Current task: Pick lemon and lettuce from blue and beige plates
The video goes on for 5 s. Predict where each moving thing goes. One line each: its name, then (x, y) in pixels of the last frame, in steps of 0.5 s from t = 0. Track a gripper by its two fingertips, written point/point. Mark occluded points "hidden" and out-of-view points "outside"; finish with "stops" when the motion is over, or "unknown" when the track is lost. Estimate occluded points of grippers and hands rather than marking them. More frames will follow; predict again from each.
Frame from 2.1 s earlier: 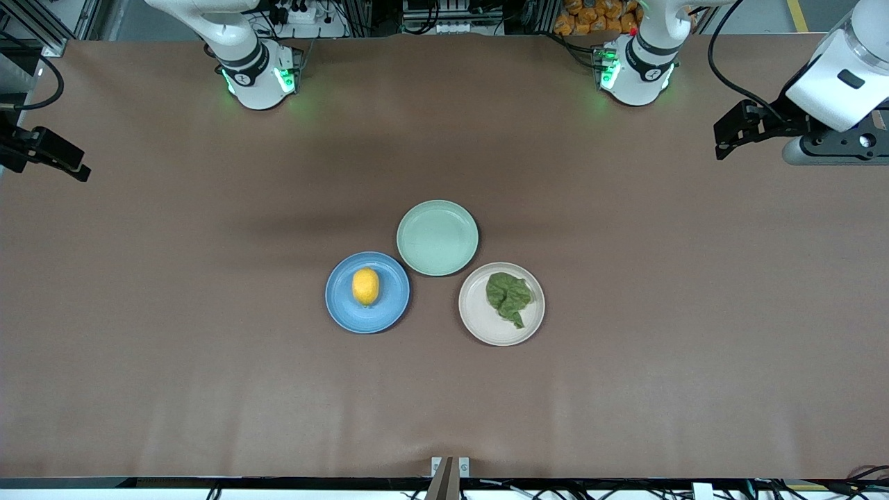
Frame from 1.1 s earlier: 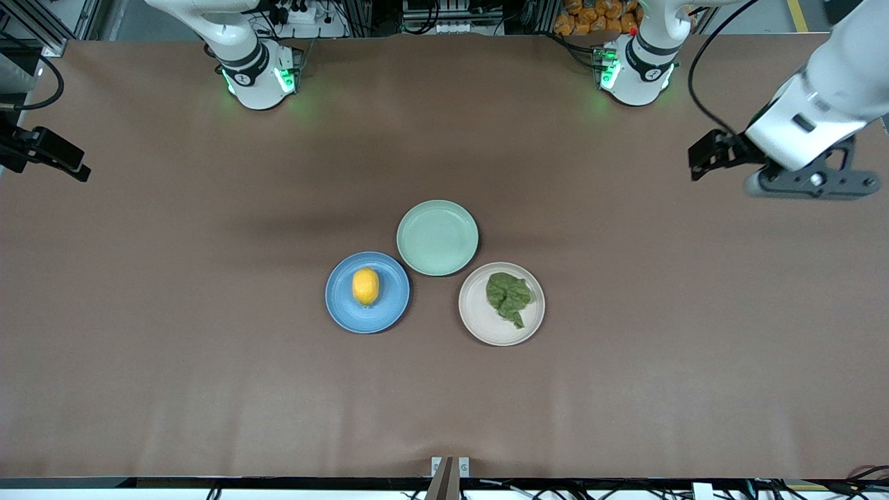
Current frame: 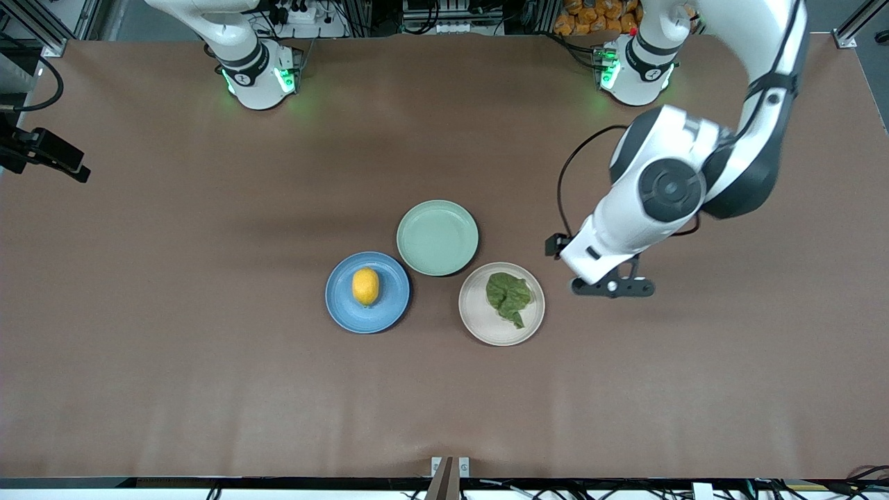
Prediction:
yellow lemon: (365, 286) (365, 286) (365, 286) (365, 286) (365, 286) (365, 286) (365, 286) (365, 286) (365, 287) (364, 288) (332, 286)
green lettuce leaf: (508, 297) (508, 297) (508, 297) (508, 297) (508, 297) (508, 297) (509, 299) (509, 302) (527, 311) (577, 329) (629, 335)
robot's left gripper: (558, 256)/(604, 257) (538, 278)/(581, 279) (526, 284)/(567, 287) (507, 295)/(546, 297) (483, 288)/(520, 291) (487, 297)/(524, 301) (488, 297)/(519, 298) (498, 302)/(503, 302) (515, 305)/(517, 305) (565, 322)/(567, 322) (628, 336)/(630, 336)
robot's right gripper: (27, 169)/(86, 177) (32, 173)/(90, 180) (58, 184)/(115, 189) (121, 214)/(174, 215) (199, 241)/(247, 243) (274, 263)/(315, 267) (317, 277)/(355, 282) (338, 283)/(375, 287) (346, 285)/(381, 288) (353, 288)/(376, 290) (333, 295)/(357, 298)

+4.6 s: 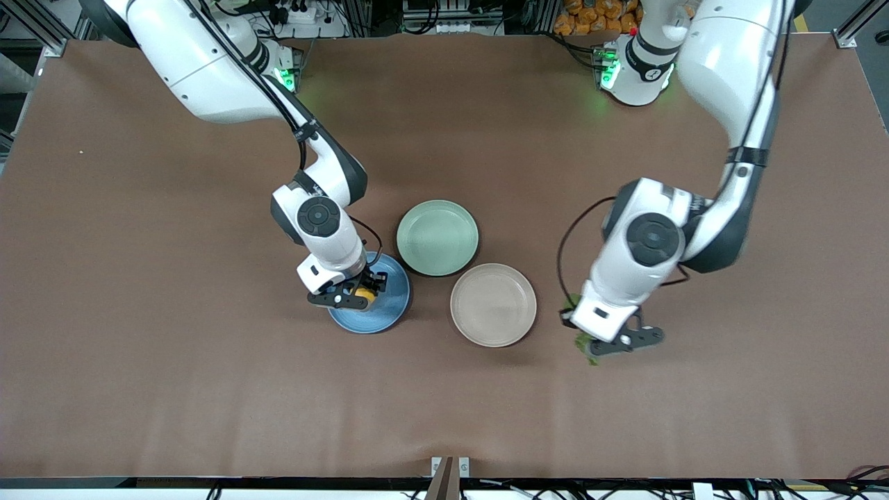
yellow lemon: (364, 289) (319, 285) (266, 279) (212, 273) (181, 270) (183, 274) (202, 278) (212, 280) (219, 280) stops
green lettuce leaf: (592, 335) (644, 336) (654, 344) (642, 349) stops
robot's left gripper: (583, 328)/(585, 327) (644, 337)/(646, 337) (655, 330)/(672, 330) (625, 326)/(663, 320) (623, 286)/(660, 279) (632, 261)/(670, 253) (649, 256)/(690, 248) (677, 235)/(726, 234) (713, 184)/(770, 186) (711, 182)/(768, 185) (717, 183)/(776, 186)
robot's right gripper: (352, 290)/(375, 292) (320, 292)/(345, 295) (253, 277)/(280, 277) (193, 270)/(222, 268) (167, 268)/(195, 266) (170, 273)/(198, 270) (191, 277)/(216, 275) (202, 277)/(226, 275) (205, 281)/(230, 279) (191, 285)/(229, 282) (161, 276)/(204, 272)

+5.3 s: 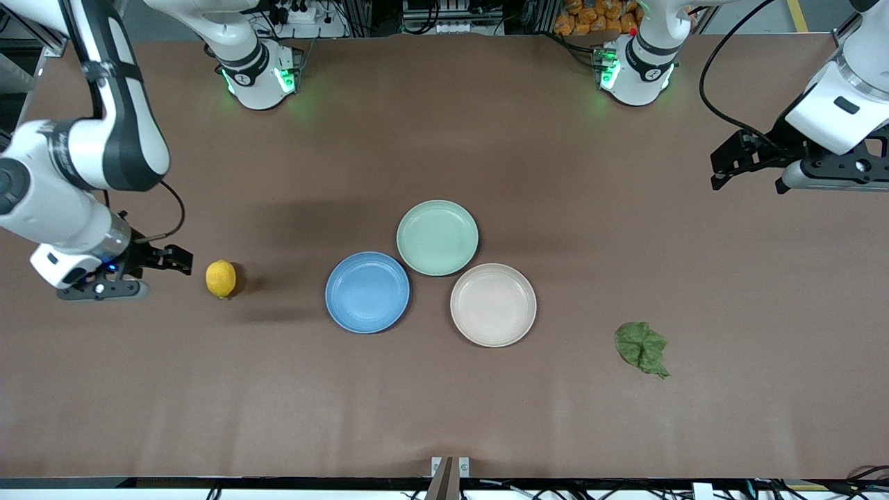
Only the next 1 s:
robot's right gripper: (143, 274)/(188, 271) (115, 251)/(163, 250) (85, 218)/(136, 218)

